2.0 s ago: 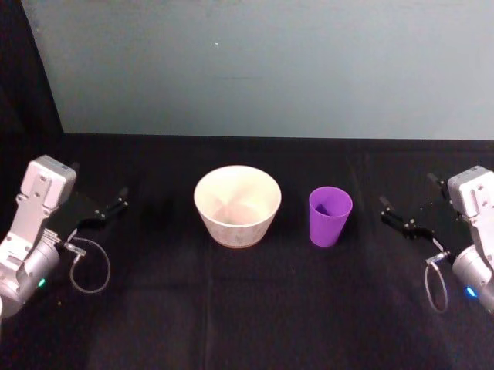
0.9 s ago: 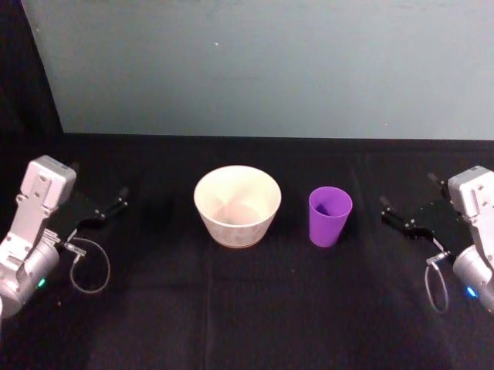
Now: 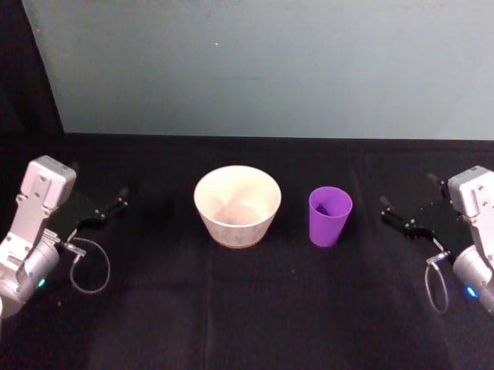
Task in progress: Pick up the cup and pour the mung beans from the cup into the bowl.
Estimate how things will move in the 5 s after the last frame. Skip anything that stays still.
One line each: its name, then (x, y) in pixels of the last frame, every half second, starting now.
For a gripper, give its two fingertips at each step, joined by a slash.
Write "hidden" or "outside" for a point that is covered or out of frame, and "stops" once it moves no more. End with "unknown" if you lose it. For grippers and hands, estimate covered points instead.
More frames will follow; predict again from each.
purple plastic cup: (330, 216) (330, 216) (330, 216) (330, 216) (330, 216) (329, 216) (328, 200) (325, 167) (321, 150) stops
robot's right gripper: (382, 199)/(427, 176) (382, 199)/(427, 176) (382, 214)/(426, 189) (331, 241)/(371, 215) (311, 224)/(350, 203) (309, 215)/(340, 200) (310, 202)/(338, 188) (306, 163)/(336, 146) (301, 151)/(331, 134) stops

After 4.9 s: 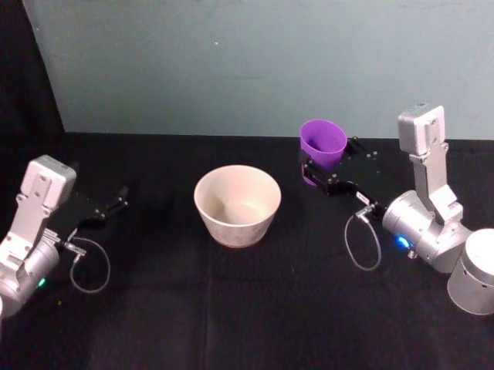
purple plastic cup: (321, 151) (321, 151) (321, 151) (321, 151) (321, 151) (321, 151) (321, 151) (321, 152) (321, 153) (319, 151) (297, 147)
robot's right gripper: (302, 152)/(331, 135) (302, 152)/(331, 135) (302, 152)/(331, 135) (302, 152)/(331, 135) (302, 152)/(331, 135) (302, 152)/(331, 135) (302, 152)/(331, 135) (302, 152)/(331, 135) (302, 152)/(331, 135) (301, 152)/(331, 134) (280, 152)/(307, 127)

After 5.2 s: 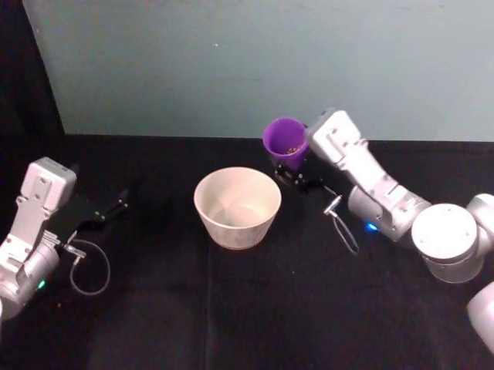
purple plastic cup: (287, 146) (269, 153) (259, 162) (257, 165) (257, 164) (257, 163) (256, 163) stops
green mung beans: (293, 153) hidden hidden hidden (253, 173) (251, 172) (249, 174) (247, 175) (244, 177) (241, 179) (239, 190)
robot's right gripper: (273, 154)/(298, 126) (256, 169)/(271, 135) (248, 182)/(253, 147) (247, 184)/(249, 149) (247, 181)/(246, 147) (247, 180)/(245, 146) (248, 180)/(243, 147) (247, 181)/(241, 148) (248, 181)/(240, 149) stops

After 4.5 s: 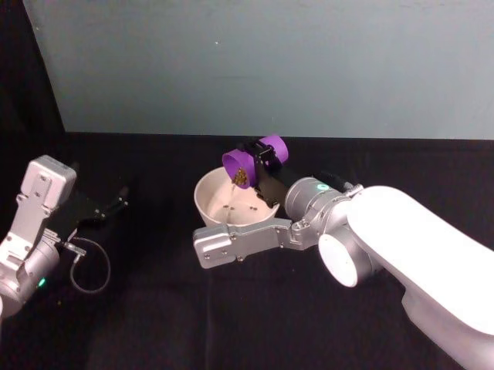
purple plastic cup: (254, 162) (253, 163) (251, 163) (251, 164) (252, 164) (261, 162) (312, 159) (324, 186) (322, 194) (322, 198) (320, 203)
green mung beans: (241, 179) (239, 190) (238, 201) (236, 208) (236, 212) stops
robot's right gripper: (247, 179)/(238, 148) (247, 180)/(236, 150) (245, 182)/(233, 152) (247, 181)/(234, 152) (250, 181)/(233, 155) (251, 174)/(233, 149) (300, 166)/(313, 132) (308, 198)/(333, 176) (305, 192)/(332, 174) (302, 196)/(329, 182) (301, 201)/(329, 185)

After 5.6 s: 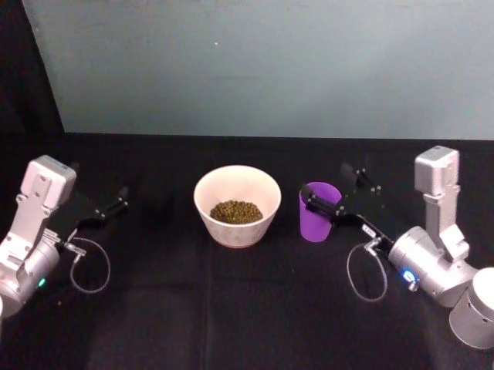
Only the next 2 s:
robot's right gripper: (304, 186)/(342, 164) (349, 153)/(395, 133) (363, 177)/(408, 160) stops

